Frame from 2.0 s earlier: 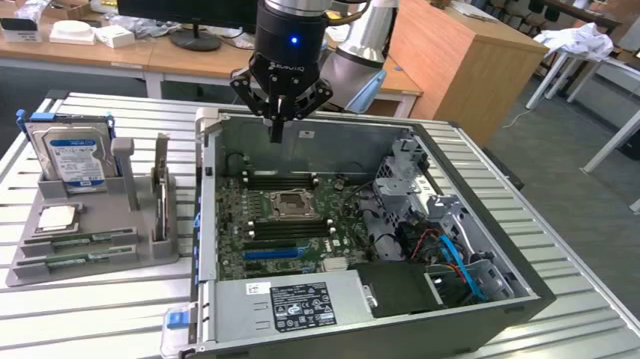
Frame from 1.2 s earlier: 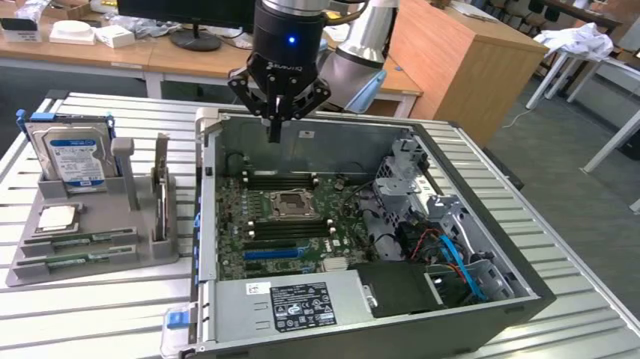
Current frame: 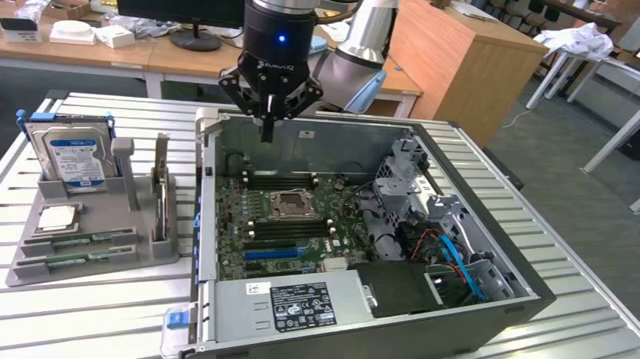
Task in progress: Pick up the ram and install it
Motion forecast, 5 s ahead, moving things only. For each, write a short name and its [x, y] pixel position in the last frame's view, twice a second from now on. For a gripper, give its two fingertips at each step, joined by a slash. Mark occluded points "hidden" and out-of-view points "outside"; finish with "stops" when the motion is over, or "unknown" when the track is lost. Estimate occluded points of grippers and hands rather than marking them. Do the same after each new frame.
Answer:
gripper: [266, 139]/[266, 139] [263, 139]/[263, 139] [260, 138]/[260, 138] [257, 138]/[257, 138] [254, 138]/[254, 138] [252, 138]/[252, 138] [248, 138]/[248, 138] [244, 138]/[244, 138] [238, 138]/[238, 138] [232, 137]/[232, 137] [226, 137]/[226, 137]

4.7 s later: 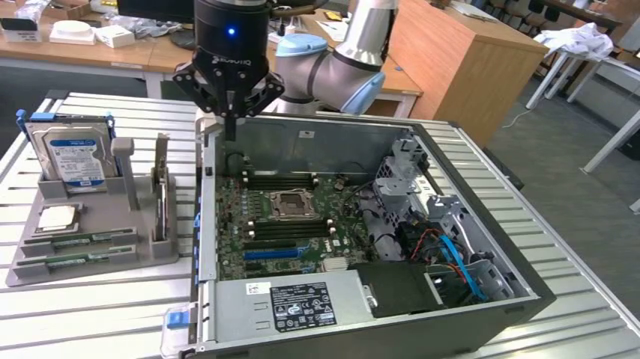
gripper: [230, 137]/[230, 137] [224, 137]/[224, 137] [217, 137]/[217, 137] [211, 136]/[211, 136] [205, 136]/[205, 136] [199, 136]/[199, 136] [194, 136]/[194, 136] [188, 135]/[188, 135] [183, 135]/[182, 135] [177, 135]/[177, 135] [172, 135]/[171, 135]

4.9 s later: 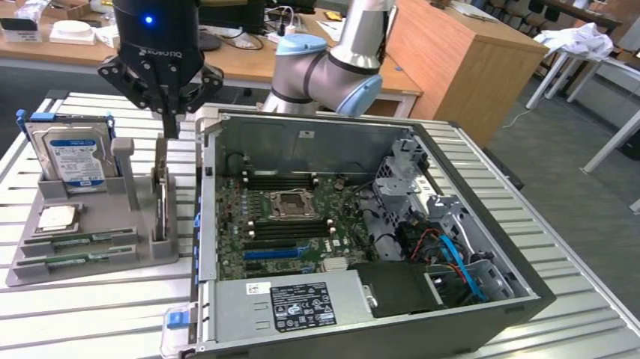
gripper: [173, 135]/[173, 135] [167, 134]/[167, 134] [160, 134]/[160, 134] [154, 134]/[154, 134] [148, 134]/[148, 134] [142, 133]/[142, 133] [136, 133]/[136, 133] [135, 134]/[135, 134] [134, 135]/[134, 135] [130, 136]/[130, 136] [124, 137]/[123, 137]

